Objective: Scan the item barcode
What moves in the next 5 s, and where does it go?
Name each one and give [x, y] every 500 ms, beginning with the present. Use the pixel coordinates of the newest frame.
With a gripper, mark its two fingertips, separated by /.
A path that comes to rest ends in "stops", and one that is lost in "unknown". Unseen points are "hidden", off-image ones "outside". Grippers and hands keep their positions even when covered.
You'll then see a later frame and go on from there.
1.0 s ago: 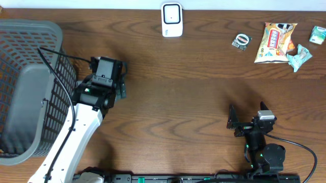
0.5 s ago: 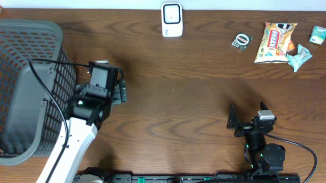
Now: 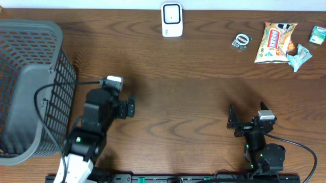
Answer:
left gripper: [103, 94]/[133, 96] [97, 95]/[127, 102] [94, 99]/[123, 104] [86, 100]/[117, 101] [83, 103]/[113, 103] stops

